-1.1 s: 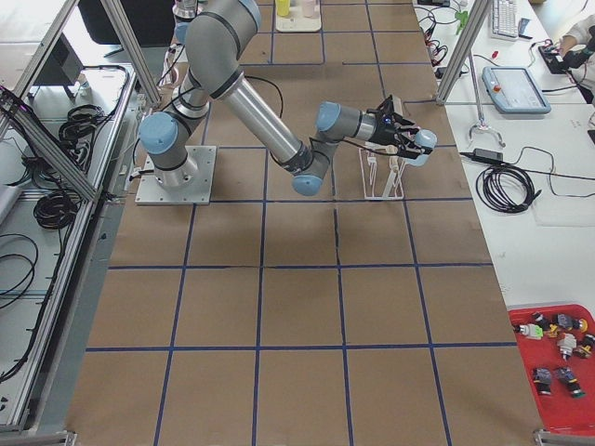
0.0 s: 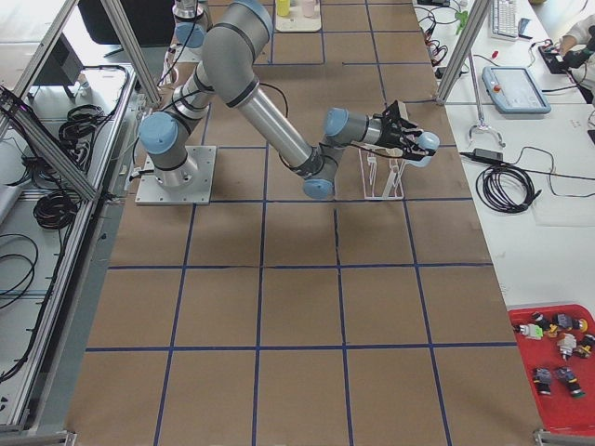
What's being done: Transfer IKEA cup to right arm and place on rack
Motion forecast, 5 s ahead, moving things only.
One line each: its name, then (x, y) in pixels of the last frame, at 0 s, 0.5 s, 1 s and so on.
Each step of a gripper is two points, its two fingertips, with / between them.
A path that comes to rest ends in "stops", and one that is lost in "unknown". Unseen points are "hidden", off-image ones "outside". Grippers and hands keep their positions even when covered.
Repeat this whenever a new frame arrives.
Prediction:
light blue cup: (423, 150) (420, 151) (415, 158) (410, 164) (406, 167) stops
robot's right gripper: (432, 138)/(436, 153) (429, 141)/(433, 156) (425, 142)/(429, 157) (424, 142)/(428, 158) (423, 137)/(428, 158) (426, 118)/(431, 140) (404, 106)/(406, 130) (365, 102)/(365, 124) (331, 86)/(331, 108) (310, 71)/(311, 92) (294, 56)/(292, 76)

